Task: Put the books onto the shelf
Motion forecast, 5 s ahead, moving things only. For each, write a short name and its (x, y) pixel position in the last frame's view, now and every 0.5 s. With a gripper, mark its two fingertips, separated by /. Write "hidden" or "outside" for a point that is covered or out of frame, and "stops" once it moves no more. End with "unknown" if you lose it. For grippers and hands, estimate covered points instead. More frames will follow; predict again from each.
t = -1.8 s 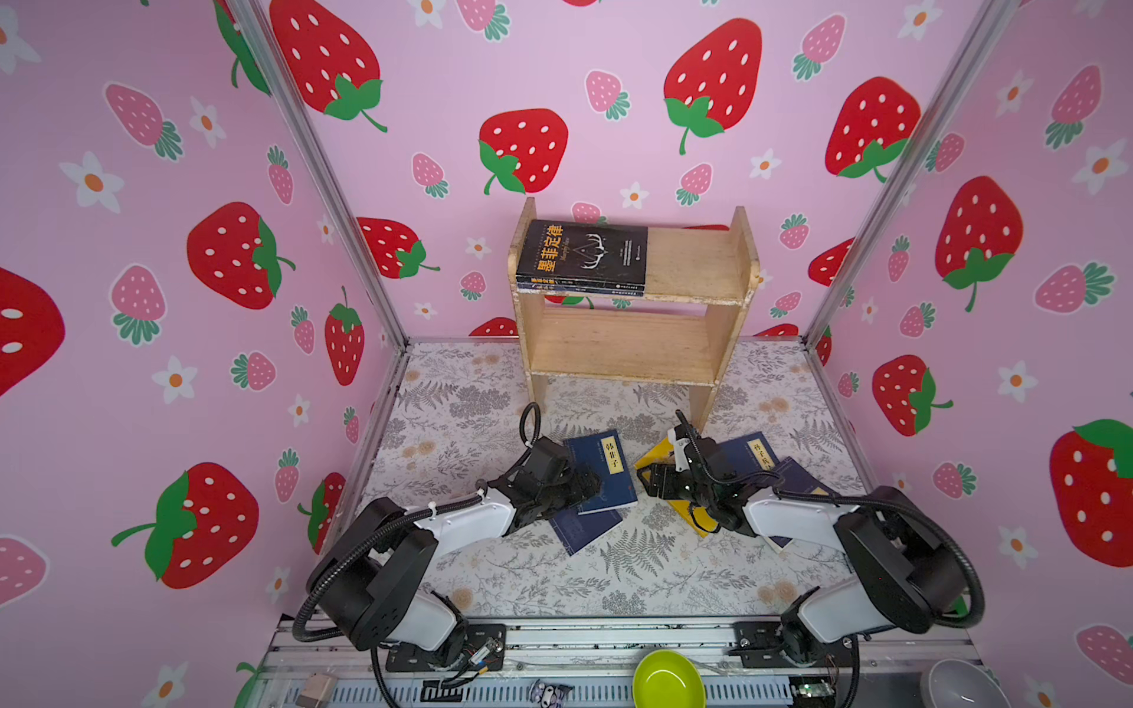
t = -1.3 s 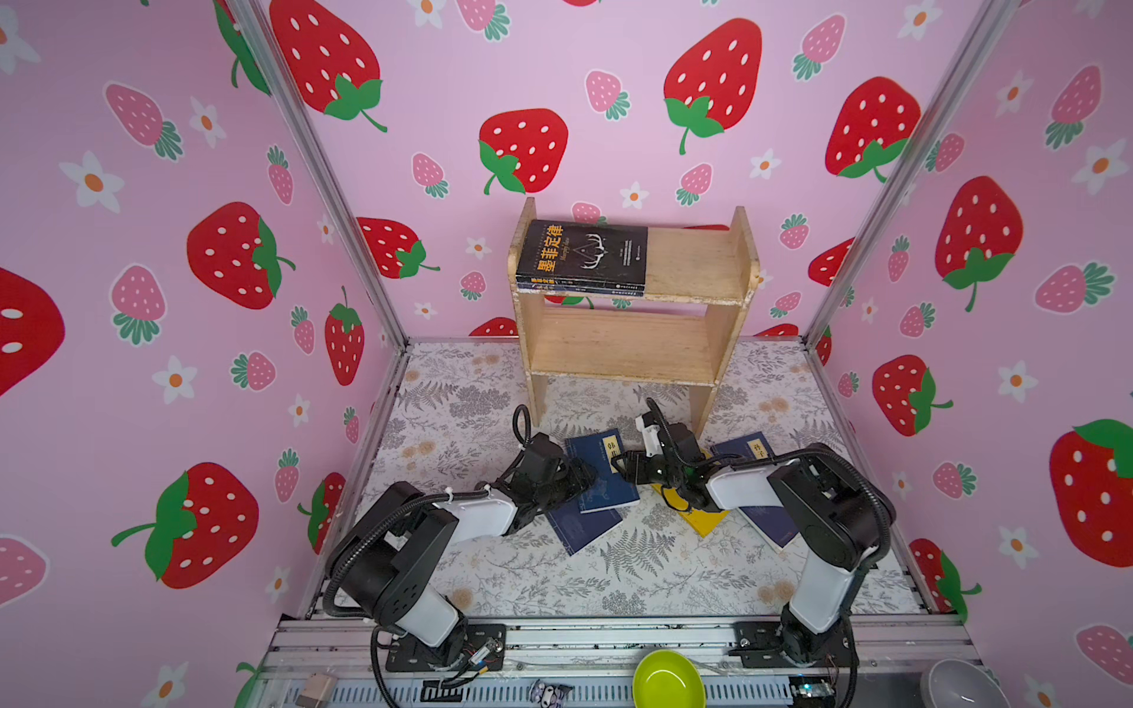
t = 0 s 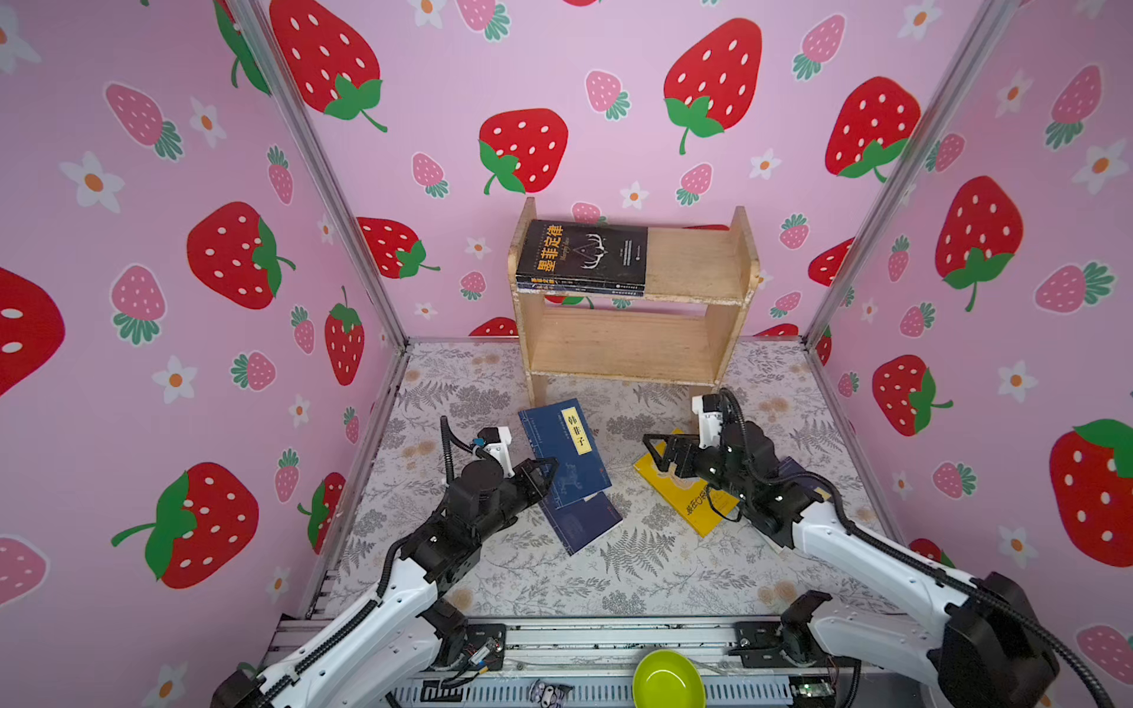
blue book with yellow label: (565, 453) (574, 428) (582, 404) (588, 391) (599, 384) (606, 386) (617, 387) (613, 387) (597, 371) (575, 346) (574, 342)
robot's left gripper: (554, 462)/(556, 461) (562, 436)/(564, 434) (568, 416)/(570, 415) (581, 403)/(583, 402) (592, 399)/(594, 398) (585, 406)/(597, 399) (573, 408)/(597, 401) (588, 401)/(594, 399) (574, 386)/(576, 385) (566, 360)/(567, 357) (566, 357)/(567, 355)
robot's right gripper: (643, 434)/(669, 437) (645, 450)/(661, 457) (633, 453)/(647, 459) (619, 430)/(624, 434) (614, 417)/(613, 419) (621, 412)/(621, 413) (638, 412)/(638, 413) (636, 412)/(636, 412) (633, 390)/(638, 395) (624, 369)/(642, 370) (608, 358)/(630, 361)

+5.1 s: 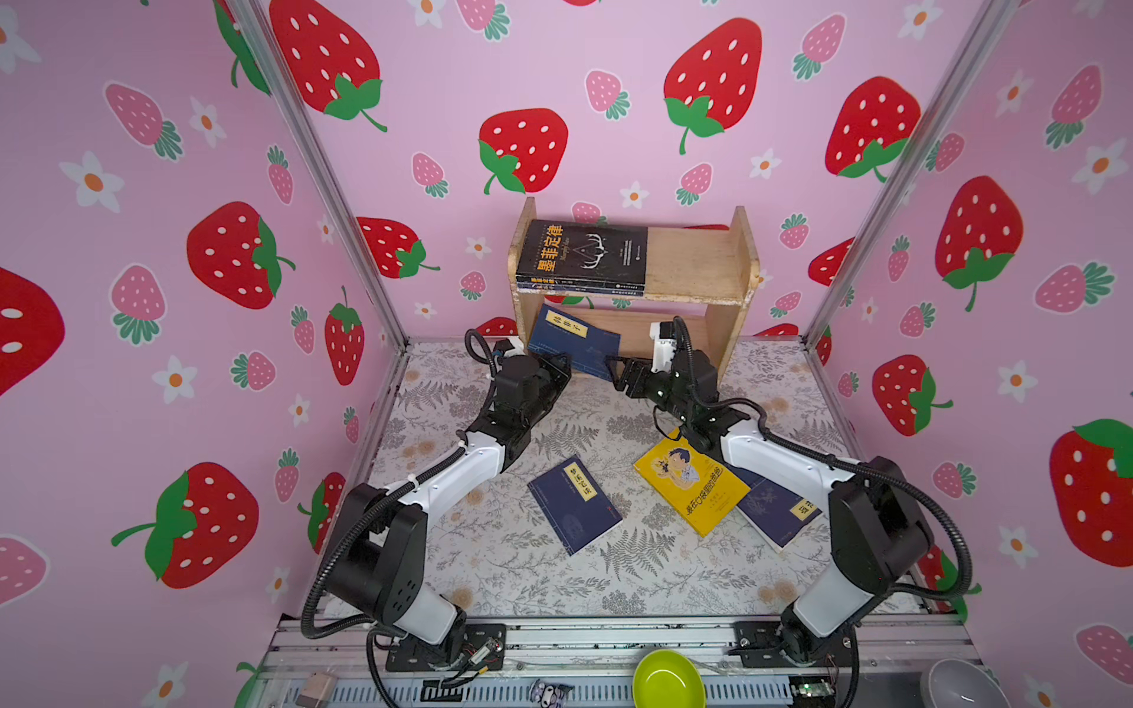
robot's left gripper: (566, 356)/(568, 354) (567, 354)/(568, 351) (556, 369)/(568, 349) (513, 386)/(532, 363) (496, 402)/(523, 382) (508, 377)/(539, 374) (519, 379)/(545, 379) (519, 376)/(542, 376) (516, 372)/(536, 371) (495, 405)/(532, 400) (507, 525)/(540, 500)
robot's right gripper: (606, 354)/(626, 357) (597, 350)/(616, 354) (594, 347)/(610, 351) (595, 345)/(612, 349) (603, 342)/(622, 345) (602, 349)/(621, 350) (600, 350)/(617, 351) (592, 347)/(607, 348) (588, 343)/(604, 344) (608, 367)/(628, 365) (632, 464)/(653, 458)

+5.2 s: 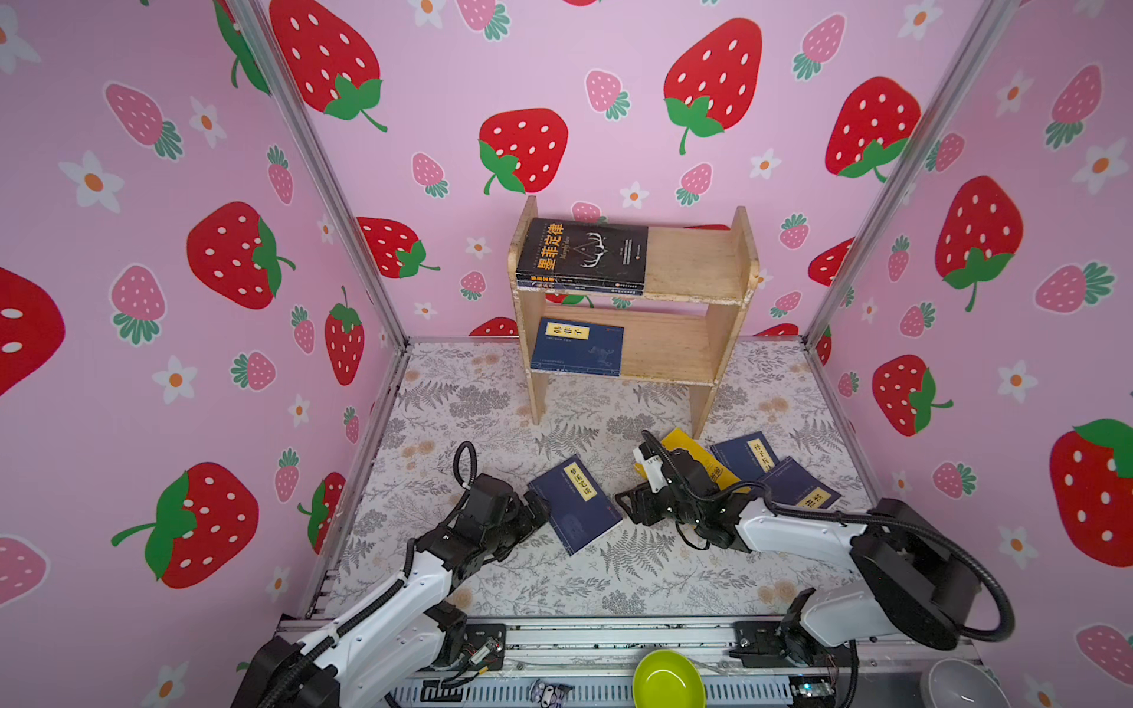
dark navy book with yellow label: (575, 504) (575, 504) (579, 490) (568, 496) (576, 476) (588, 452) (588, 426) (583, 399) (597, 374) (608, 356) (607, 347)
robot's left gripper: (519, 533)/(549, 505) (538, 517)/(565, 490) (550, 498)/(574, 472) (540, 510)/(566, 484) (527, 496)/(554, 475) (559, 452)/(582, 446) (571, 438)/(580, 437) (571, 412)/(573, 411) (584, 368)/(586, 366) (595, 352)/(597, 349) (595, 353)/(596, 351)
robot's right gripper: (612, 493)/(632, 487) (585, 494)/(602, 489) (591, 492)/(599, 491) (586, 489)/(587, 489) (596, 451)/(597, 451) (614, 437)/(615, 437) (624, 431)/(625, 431) (635, 409)/(641, 407) (657, 408)/(663, 412) (630, 403)/(633, 411) (619, 381)/(619, 384)

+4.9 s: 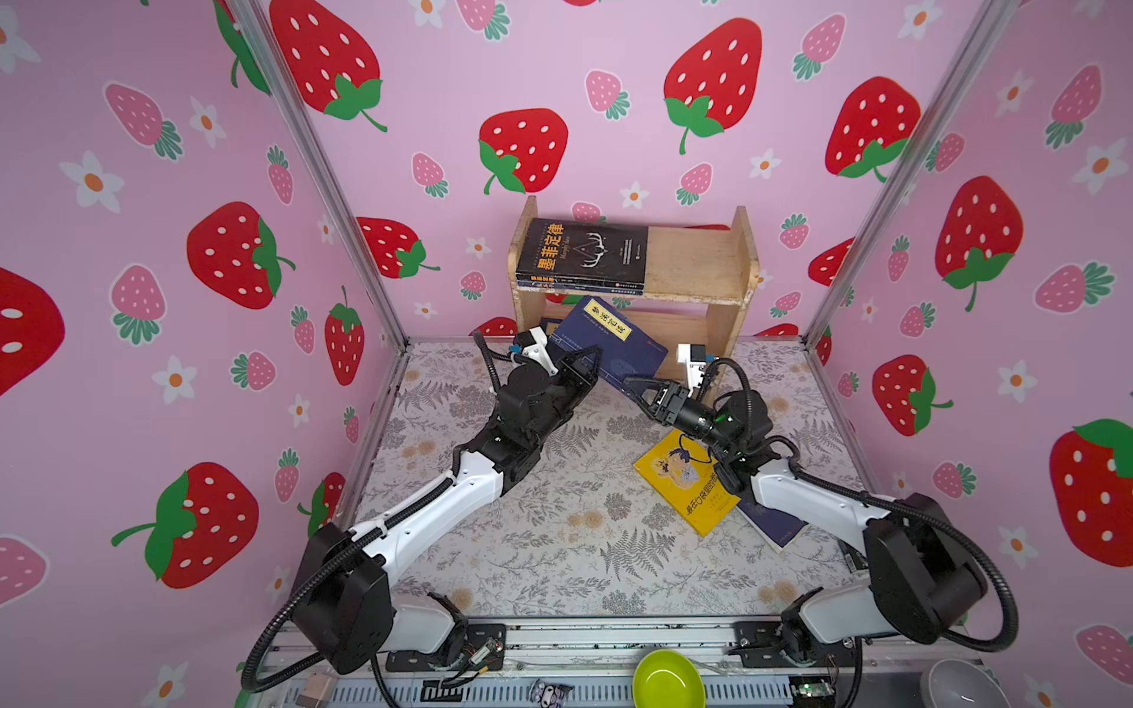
dark navy book with yellow label: (609, 347) (600, 347) (593, 345) (591, 339) (578, 338) stops
robot's left gripper: (599, 351)/(600, 348) (570, 370)/(586, 351) (565, 374)/(577, 360) (574, 355)/(575, 352) (565, 351)/(567, 349) (566, 348)/(567, 346) (566, 350)/(567, 347) (567, 350)/(568, 348) (568, 352)/(569, 349) (569, 354)/(570, 352) (566, 364)/(570, 351)
robot's right gripper: (623, 380)/(622, 386) (615, 378)/(615, 379) (613, 373)/(613, 374) (611, 364)/(613, 367) (618, 346)/(630, 353) (618, 341)/(633, 348) (605, 343)/(619, 348) stops

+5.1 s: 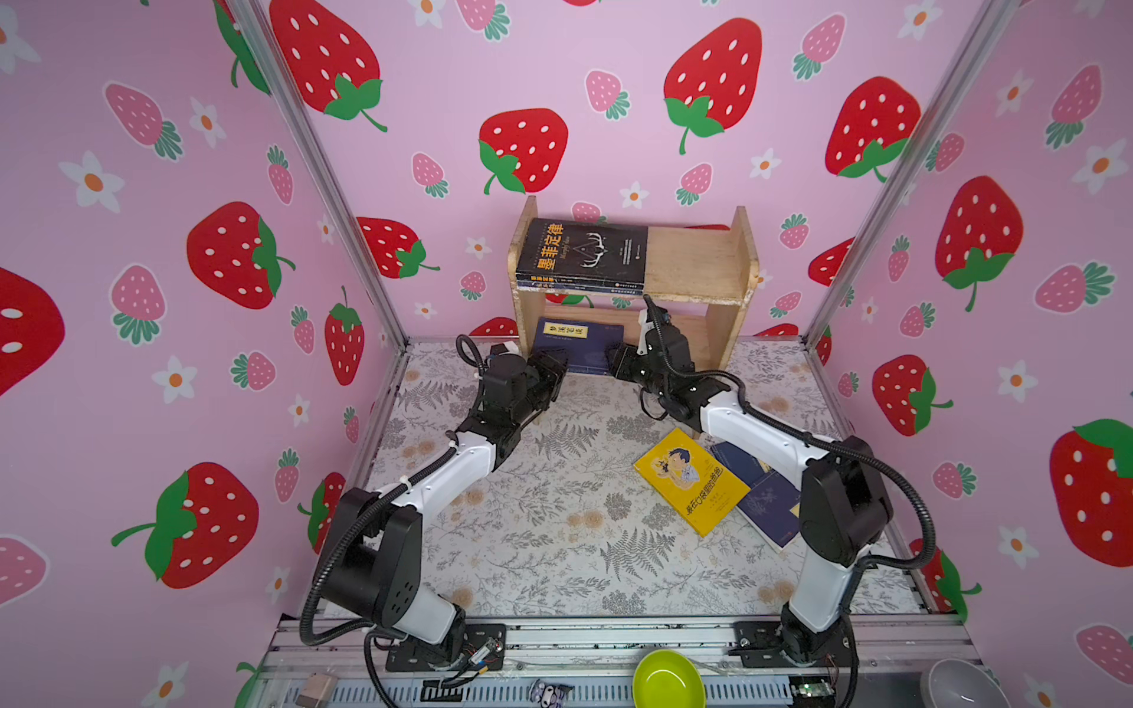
robot's left gripper: (563, 367)/(568, 351) (540, 377)/(552, 352) (517, 382)/(544, 373) (520, 389)/(547, 388) (514, 378)/(541, 377) (515, 378)/(540, 375) (515, 374)/(540, 371) (506, 380)/(537, 376) (583, 465)/(615, 460) (620, 487)/(654, 476) (599, 479)/(631, 463)
robot's right gripper: (604, 345)/(619, 350) (604, 345)/(619, 350) (596, 345)/(627, 348) (610, 367)/(641, 359) (607, 370)/(637, 360) (605, 371)/(633, 359) (604, 367)/(629, 357) (627, 389)/(662, 380) (737, 439)/(778, 457) (740, 436)/(768, 452) (675, 468)/(698, 473)

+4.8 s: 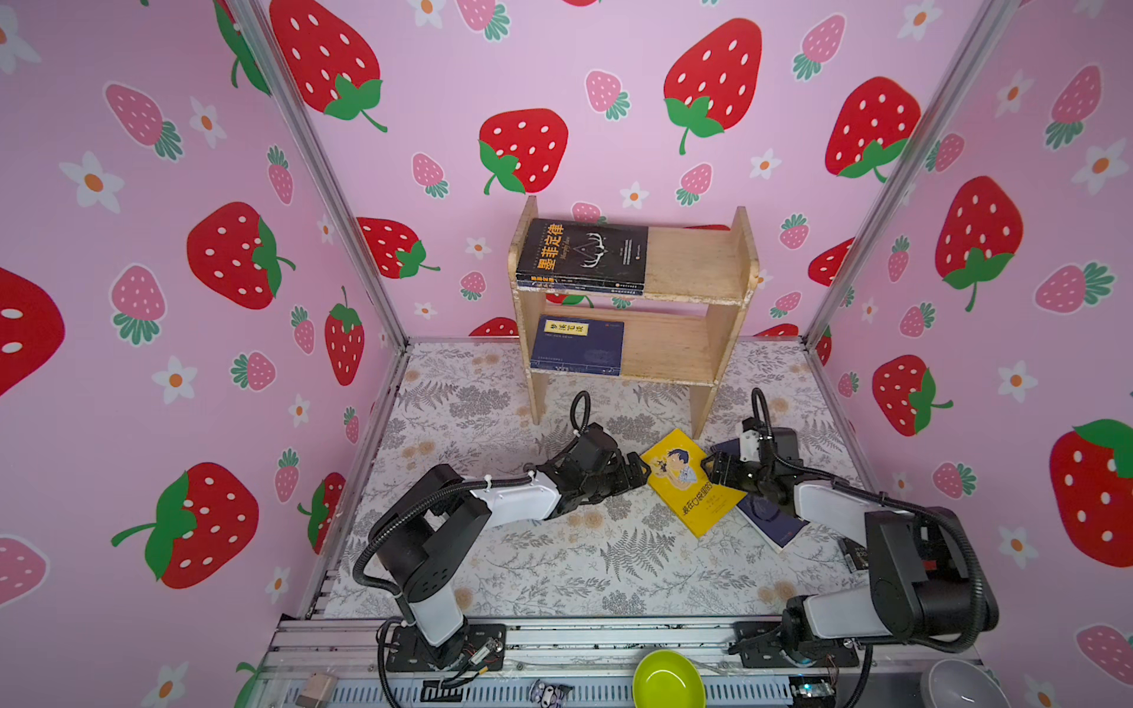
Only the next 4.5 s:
yellow cartoon book: (690, 481) (647, 482) (622, 483) (600, 474) (578, 452) (555, 429) (515, 300) (575, 227) (596, 200) (588, 207)
robot's left gripper: (617, 483)/(649, 470) (570, 500)/(601, 480) (588, 490)/(612, 467) (588, 487)/(604, 467) (579, 490)/(583, 486) (553, 455)/(557, 452) (490, 331)/(496, 331) (583, 228)/(588, 225) (589, 210)/(592, 206) (581, 226)/(583, 221)
robot's right gripper: (703, 457)/(727, 466) (644, 467)/(667, 470) (613, 460)/(631, 461) (600, 462)/(616, 463) (594, 463)/(608, 466) (599, 414)/(622, 408) (644, 316)/(683, 290) (658, 242)/(711, 232) (666, 212)/(712, 217) (640, 220)/(678, 227)

